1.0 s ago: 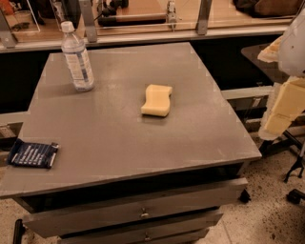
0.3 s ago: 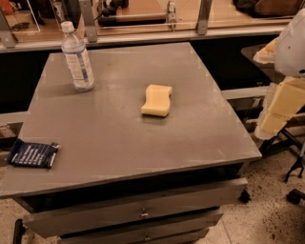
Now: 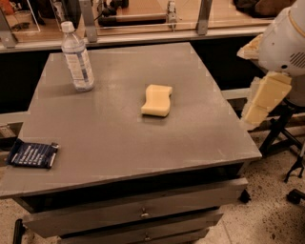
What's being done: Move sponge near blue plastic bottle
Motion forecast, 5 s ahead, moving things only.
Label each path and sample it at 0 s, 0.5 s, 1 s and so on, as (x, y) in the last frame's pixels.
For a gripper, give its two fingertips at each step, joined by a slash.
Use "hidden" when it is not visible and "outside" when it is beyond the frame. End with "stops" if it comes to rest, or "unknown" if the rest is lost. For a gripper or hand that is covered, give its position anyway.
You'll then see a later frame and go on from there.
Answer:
robot gripper: (245, 126)/(238, 54) (214, 112)/(211, 49) (190, 110)/(192, 53) (173, 114)/(178, 64) (163, 122)/(167, 74) (161, 127)/(163, 80) (157, 127)/(157, 91) (156, 125)/(155, 94) stops

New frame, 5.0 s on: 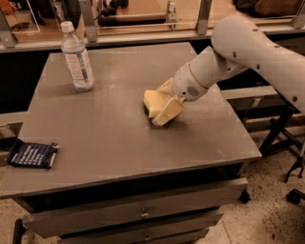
yellow sponge: (158, 104) (158, 104) (158, 104) (157, 87) (155, 65) (148, 62) (135, 61) (118, 65) (104, 69) (104, 71) (107, 74)
robot gripper: (155, 123)/(153, 96) (155, 123)/(153, 96) (155, 123)/(153, 96) (156, 107)/(154, 78) (156, 85)/(152, 54) (149, 80)/(145, 51) (137, 78)/(132, 51) (122, 81)/(115, 54) (110, 86)/(102, 59) (109, 87)/(101, 58) (112, 90)/(101, 53)

